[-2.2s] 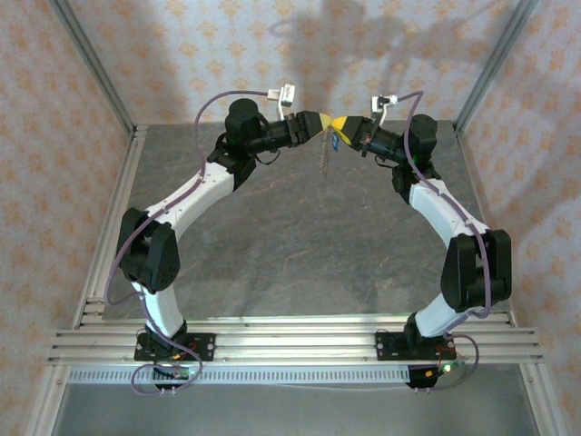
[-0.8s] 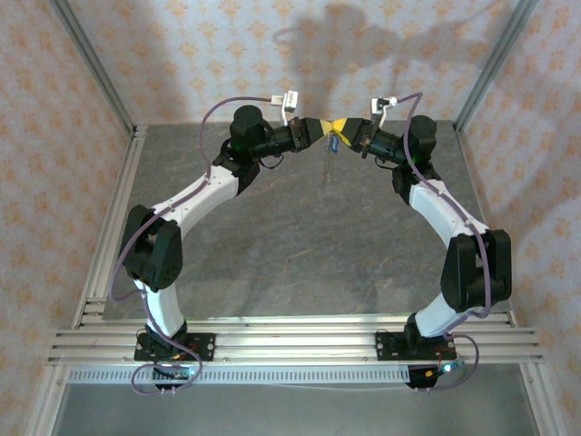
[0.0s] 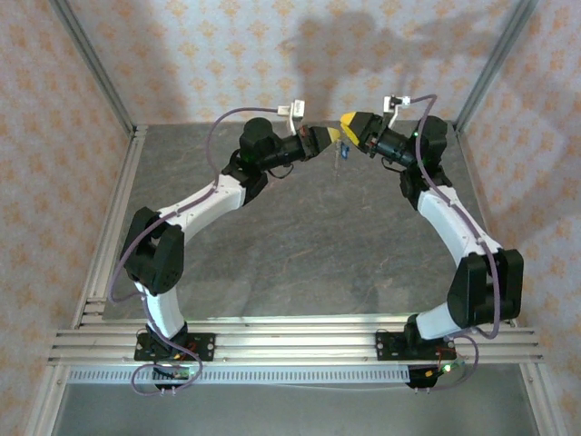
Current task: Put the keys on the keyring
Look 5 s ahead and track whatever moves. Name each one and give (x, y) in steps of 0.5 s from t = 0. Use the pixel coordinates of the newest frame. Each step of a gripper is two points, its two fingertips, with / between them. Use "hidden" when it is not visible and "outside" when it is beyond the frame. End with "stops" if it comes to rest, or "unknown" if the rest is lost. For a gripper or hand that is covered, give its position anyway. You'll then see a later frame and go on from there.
large metal keyring: (338, 157) (330, 154) (333, 155) (331, 153) (330, 154) (330, 154) (329, 155) (328, 152) (326, 150) stops
key with blue tag: (344, 150) (342, 144) (342, 144) (341, 143) (339, 143) (338, 144) (337, 146) (334, 148) (331, 148) stops
robot's right gripper: (341, 119)/(342, 124) (348, 131)/(350, 135) (345, 142)/(347, 146) (339, 144)/(343, 148) (340, 142)/(345, 145) (335, 143)/(340, 145) (338, 148)/(338, 148) (333, 150)/(333, 150) (332, 149)/(332, 149) (326, 150)/(326, 150) (327, 151)/(327, 151)

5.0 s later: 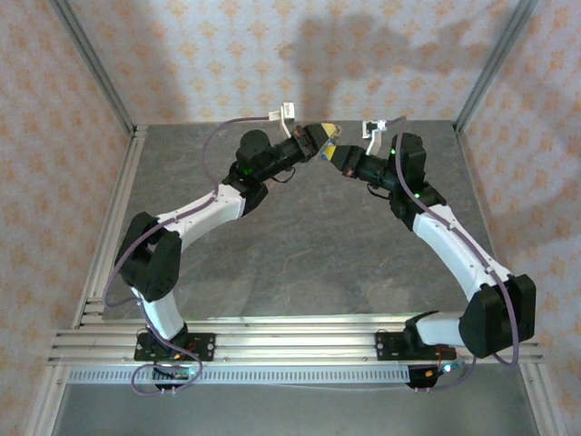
key with blue tag: (327, 149) (331, 150) (333, 148) (333, 144) (329, 148) (328, 150) (332, 150) (336, 144) (339, 138) stops
robot's right gripper: (327, 151)/(327, 151) (334, 153)/(334, 153) (335, 152)/(335, 152) (334, 143)/(334, 143) (325, 149)/(325, 149) (327, 151)/(327, 151) (332, 153)/(332, 153) (335, 152)/(340, 153) (355, 155)/(361, 156) (364, 117)/(367, 123) (349, 114)/(351, 119)

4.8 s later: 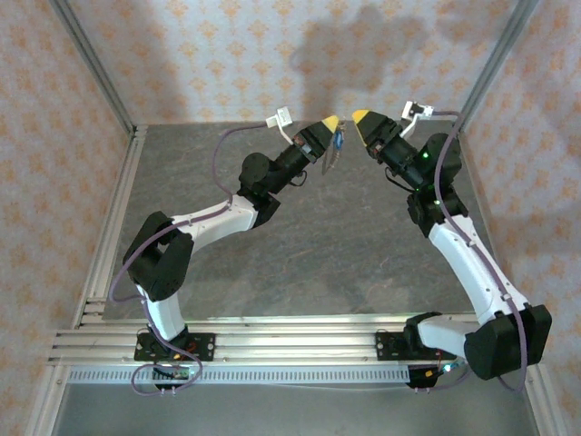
robot's left gripper: (335, 118)/(335, 118) (335, 118)/(335, 118) (335, 118)/(335, 118) (335, 117)/(335, 117) (317, 110)/(319, 109) (297, 93)/(304, 92) (315, 104)/(320, 105) (320, 108)/(323, 109) (329, 113)/(332, 114) stops
robot's right gripper: (355, 114)/(357, 120) (345, 116)/(346, 120) (344, 117)/(345, 120) (343, 119)/(343, 119) (352, 118)/(352, 118) (347, 110)/(347, 110) (334, 115)/(334, 115) stops

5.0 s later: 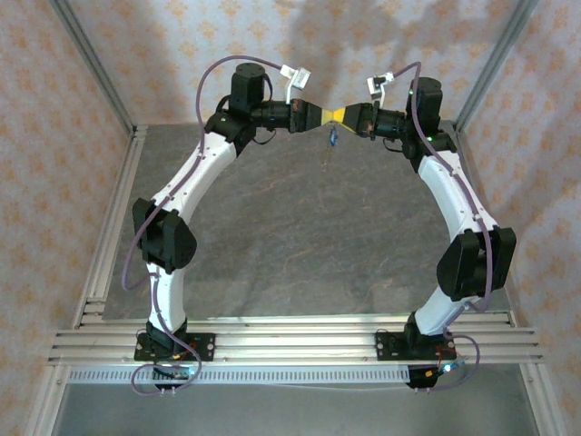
large metal keyring: (329, 145) (331, 142) (339, 145) (332, 132) (325, 125) (324, 126) (328, 129) (330, 125) (325, 121) (321, 117) (316, 113)
key with blue tag: (333, 136) (337, 131) (345, 134) (341, 122) (335, 113) (333, 110) (333, 110) (335, 109) (330, 112) (327, 114) (322, 112)
robot's left gripper: (331, 116)/(331, 116) (332, 116)/(332, 116) (339, 115)/(339, 115) (333, 102)/(333, 102) (324, 93)/(324, 93) (327, 93)/(327, 93) (329, 94)/(329, 94) (330, 95)/(330, 95) (330, 94)/(330, 94) (328, 93)/(328, 93) (324, 90)/(324, 90)
robot's right gripper: (333, 117)/(333, 117) (334, 116)/(334, 116) (344, 102)/(347, 107) (367, 109)/(370, 115) (364, 114)/(368, 118) (347, 116)/(353, 118) (338, 115)/(345, 116) (336, 114)/(341, 115) (333, 115)/(333, 115) (327, 118)/(327, 118) (323, 116)/(323, 116)

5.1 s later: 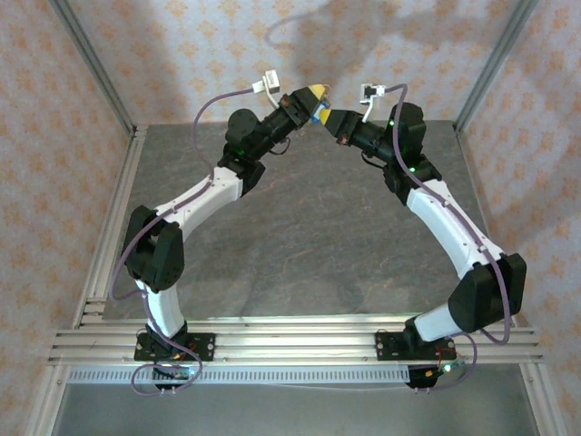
large metal keyring: (314, 112) (315, 110) (316, 109) (316, 109) (320, 113) (328, 120) (335, 127) stops
key with blue tag: (320, 111) (322, 110) (322, 109) (321, 110) (325, 112) (334, 114) (342, 117) stops
robot's left gripper: (322, 88)/(322, 88) (322, 84)/(322, 84) (323, 84)/(323, 84) (321, 82)/(321, 82) (328, 90)/(328, 90) (340, 94)/(340, 94) stops
robot's right gripper: (320, 114)/(321, 114) (323, 111)/(323, 111) (325, 112)/(325, 112) (319, 112)/(319, 112) (326, 119)/(326, 119) (341, 126)/(345, 128) (367, 116)/(370, 120) (365, 103)/(365, 108) (354, 102)/(355, 106) (358, 99)/(359, 103) (352, 96)/(353, 100)

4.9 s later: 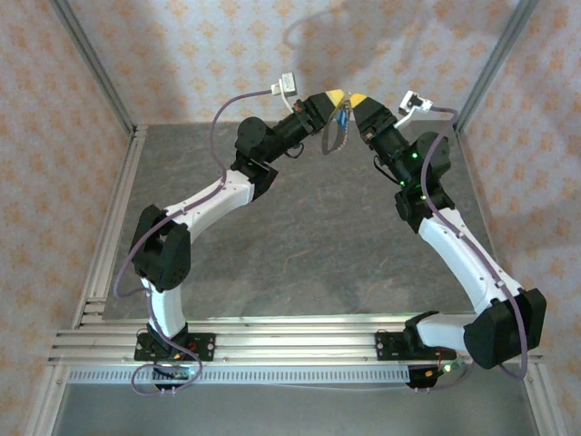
large metal keyring: (336, 126) (336, 126) (337, 125) (337, 129) (334, 135) (331, 141) (332, 141) (335, 139) (337, 140) (336, 140) (338, 145)
key with blue tag: (342, 116) (342, 116) (343, 116) (343, 121) (341, 125) (339, 130) (338, 131) (339, 129) (340, 128) (342, 129) (344, 133)
robot's left gripper: (341, 92)/(341, 92) (341, 92)/(341, 92) (341, 93)/(341, 93) (337, 98)/(339, 95) (319, 91)/(323, 90) (326, 108)/(329, 109) (326, 110)/(329, 110) (328, 109)/(331, 109) (333, 110)/(334, 110) (337, 111)/(338, 111) (338, 110)/(338, 110)
robot's right gripper: (354, 96)/(355, 100) (348, 97)/(348, 98) (348, 97)/(348, 97) (359, 95)/(359, 95) (345, 97)/(345, 97) (336, 114)/(336, 114) (336, 114)/(336, 114) (337, 112)/(337, 112) (337, 113)/(337, 113) (338, 112)/(338, 112) (341, 109)/(343, 112)

